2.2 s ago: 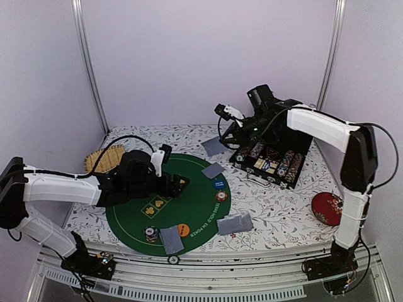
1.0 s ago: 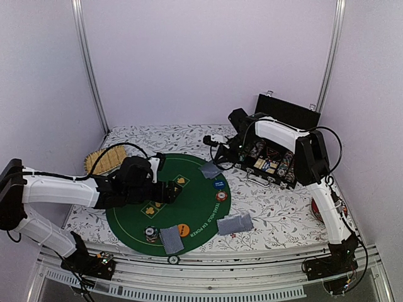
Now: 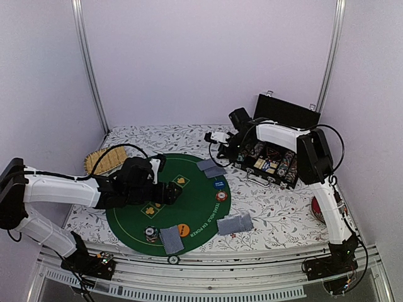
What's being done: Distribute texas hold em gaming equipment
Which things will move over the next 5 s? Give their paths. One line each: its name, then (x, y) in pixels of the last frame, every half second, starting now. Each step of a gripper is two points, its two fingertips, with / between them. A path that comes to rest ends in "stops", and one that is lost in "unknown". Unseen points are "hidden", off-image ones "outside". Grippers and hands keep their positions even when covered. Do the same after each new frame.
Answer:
queen playing card: (230, 225) (230, 225) (230, 225) (230, 225) (230, 225) (229, 225) (227, 225) (227, 225) (220, 220) (190, 198) (149, 196)
robot's left gripper: (162, 187)/(181, 190) (177, 196)/(194, 201) (203, 219)/(215, 221) (212, 226)/(221, 227) (218, 225)/(223, 225) (220, 227)/(220, 227) (215, 225)/(218, 225) (216, 221)/(222, 222) (218, 219)/(218, 219) (185, 191)/(185, 191) (142, 191)/(142, 191)
robot's right gripper: (218, 157)/(219, 151) (227, 150)/(234, 136) (244, 221)/(240, 194) (243, 233)/(239, 208) (241, 233)/(238, 211) (241, 234)/(238, 213) (241, 233)/(238, 212) (241, 233)/(238, 212) (241, 233)/(239, 212) (242, 231)/(240, 207) (240, 223)/(238, 198)

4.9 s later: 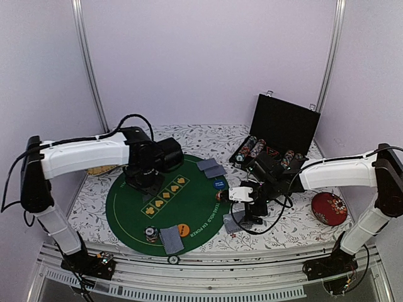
queen playing card: (149, 194) (146, 201) (144, 207) stops
robot's left gripper: (145, 189)/(145, 189) (137, 203)/(137, 203) (150, 213)/(150, 213) (152, 213)/(152, 213) (150, 210)/(154, 213) (165, 197)/(175, 200) (131, 188)/(139, 189) (133, 195)/(141, 196) (133, 196)/(141, 197) (172, 182)/(182, 184) (199, 206)/(209, 207)
robot's right gripper: (240, 224)/(238, 198) (239, 223)/(238, 197) (239, 223)/(238, 197) (239, 224)/(238, 198) (239, 224)/(238, 198) (239, 224)/(238, 199) (240, 225)/(238, 200) (240, 226)/(239, 200) (241, 228)/(238, 203) (241, 233)/(237, 209) (241, 234)/(239, 215)

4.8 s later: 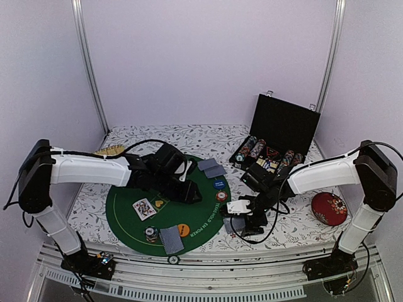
deck of blue-backed cards: (237, 224) (239, 220) (240, 216) stops
red diamonds number card: (236, 225) (236, 220) (237, 216) (238, 214) (238, 214) (237, 215) (233, 215) (232, 215) (230, 216) (226, 213) (204, 188)
robot's left gripper: (192, 199)/(202, 200) (209, 212)/(219, 212) (219, 216)/(229, 216) (224, 212)/(234, 212) (226, 211)/(239, 213) (223, 211)/(233, 214) (217, 212)/(227, 215) (219, 213)/(222, 213) (220, 216)/(224, 215) (219, 218)/(219, 218) (199, 191)/(199, 191)
robot's right gripper: (242, 236)/(238, 214) (239, 232)/(240, 215) (236, 226)/(241, 209) (236, 227)/(244, 206) (239, 220)/(246, 195) (241, 218)/(249, 193) stops

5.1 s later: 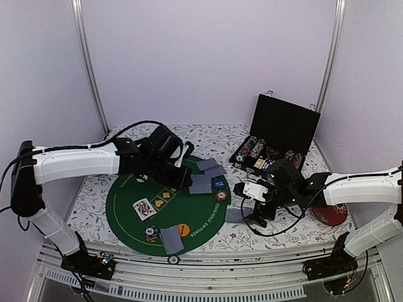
red diamonds number card: (200, 184) (183, 189) (167, 194) (156, 198) (157, 199) (157, 200) (157, 200) (157, 200) (157, 200) hidden (157, 200)
white low-value playing card: (238, 215) (238, 215) (238, 215) (238, 215) (238, 215) (238, 215) (237, 215) (236, 216) (234, 215) (234, 212) (232, 209)
robot's left gripper: (190, 184)/(190, 184) (137, 184)/(137, 184) (150, 193)/(150, 193) (162, 205)/(162, 205) (163, 209)/(164, 209) (165, 201)/(176, 209) (173, 190)/(187, 194) (188, 196)/(200, 198) (214, 211)/(222, 210) (219, 212)/(227, 211) (226, 208)/(232, 208)
robot's right gripper: (243, 220)/(250, 194) (243, 220)/(250, 194) (244, 220)/(250, 194) (244, 220)/(250, 195) (244, 221)/(250, 196) (243, 219)/(247, 194) (243, 226)/(245, 204) (241, 227)/(241, 212) (238, 223)/(239, 211) (237, 219)/(238, 206) (236, 218)/(237, 206)

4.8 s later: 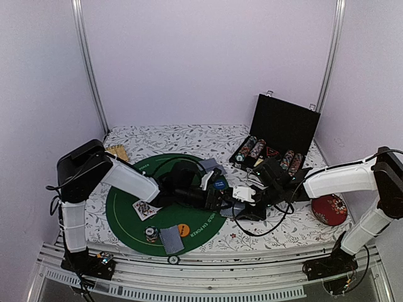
white low-value playing card: (232, 209) (231, 209) (227, 208) (222, 205) (194, 188) (163, 171) (161, 183) (168, 189) (169, 191) hidden hidden
robot's left gripper: (224, 206)/(231, 206) (222, 208)/(227, 208) (220, 206)/(221, 206) (217, 204)/(217, 204) (185, 176)/(185, 176) (159, 170)/(159, 170) (166, 188)/(166, 188) (174, 193)/(174, 193) (173, 195)/(176, 197) (178, 195)/(185, 199) (198, 199)/(210, 204)

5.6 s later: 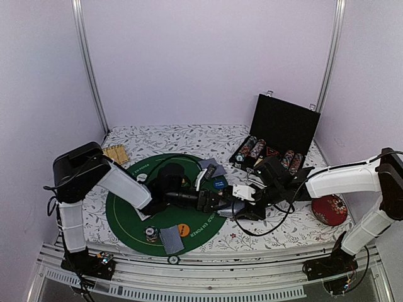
deck of blue-backed cards: (234, 209) (232, 207) (231, 206) (229, 201) hidden hidden hidden hidden (231, 196) stops
blue-backed playing card: (230, 208) (228, 207) (227, 205) (226, 200) (225, 198) (224, 198) (222, 196) (220, 195) (217, 194) (191, 175) (183, 172)
robot's left gripper: (224, 202)/(230, 205) (229, 207)/(230, 208) (230, 200)/(230, 200) (226, 197)/(227, 197) (222, 195)/(226, 195) (218, 192)/(222, 193) (215, 190)/(219, 191) (217, 191)/(217, 191) (209, 189)/(209, 189) (175, 156)/(175, 156) (178, 174)/(178, 174)
robot's right gripper: (234, 218)/(235, 206) (232, 216)/(233, 204) (229, 214)/(230, 184) (227, 206)/(228, 188) (227, 206)/(229, 188) (227, 206)/(229, 188) (228, 205)/(230, 188) (229, 205)/(231, 189) (233, 203)/(236, 188) stops

